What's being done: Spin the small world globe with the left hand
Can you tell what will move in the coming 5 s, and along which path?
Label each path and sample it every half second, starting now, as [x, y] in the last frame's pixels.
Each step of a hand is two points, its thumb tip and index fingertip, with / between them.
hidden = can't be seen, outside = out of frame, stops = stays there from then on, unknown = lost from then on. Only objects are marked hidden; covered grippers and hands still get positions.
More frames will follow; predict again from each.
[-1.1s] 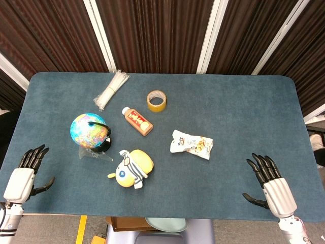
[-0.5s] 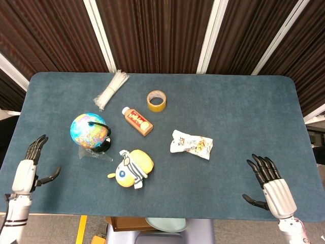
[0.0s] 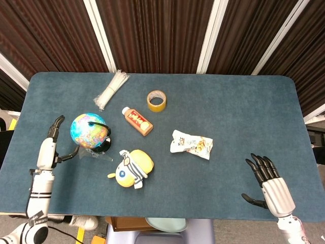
left hand: [79, 145]/[64, 117] [85, 141]/[71, 113] [80, 139]/[64, 111] [76, 133]/[62, 108] [71, 126]/[62, 103] [71, 122]/[60, 100] [70, 125]/[52, 99] [84, 141]/[70, 110] [92, 142]/[79, 113] [87, 140]/[73, 112] [79, 139]/[64, 112]

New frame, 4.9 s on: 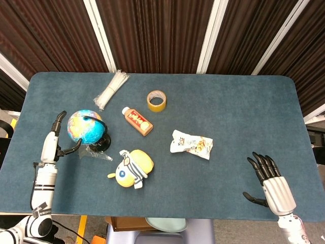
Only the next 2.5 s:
left hand: [81, 139]/[66, 112] [75, 136]/[61, 110] [70, 128]/[59, 105] [72, 120]/[62, 99] [69, 119]/[53, 97] [64, 148]/[54, 121]

